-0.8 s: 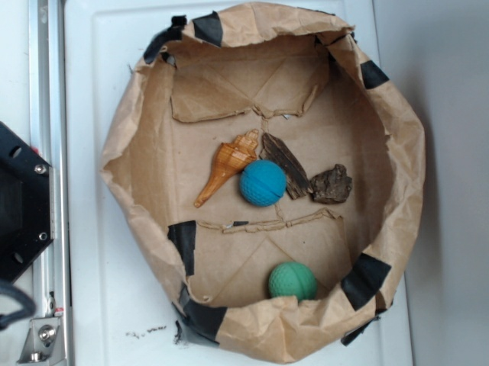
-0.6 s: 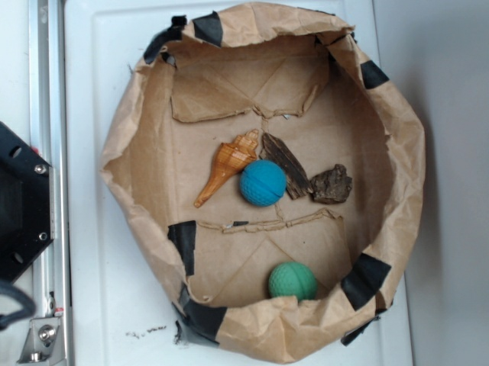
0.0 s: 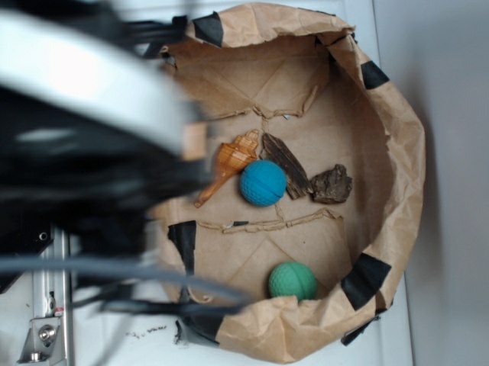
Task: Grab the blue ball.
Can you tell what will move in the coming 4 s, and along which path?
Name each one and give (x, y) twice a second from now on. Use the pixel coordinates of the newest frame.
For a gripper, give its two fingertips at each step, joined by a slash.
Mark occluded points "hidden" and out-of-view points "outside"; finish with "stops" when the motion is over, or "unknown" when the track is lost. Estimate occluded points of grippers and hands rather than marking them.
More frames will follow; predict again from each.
black robot gripper: (84, 202)/(168, 187) (246, 181)/(322, 186) (246, 179)/(313, 185) (246, 177)/(304, 183) (240, 183)/(293, 180) (235, 184)/(286, 175) (232, 181)/(280, 169) (229, 179)/(275, 162) (228, 177)/(272, 159)

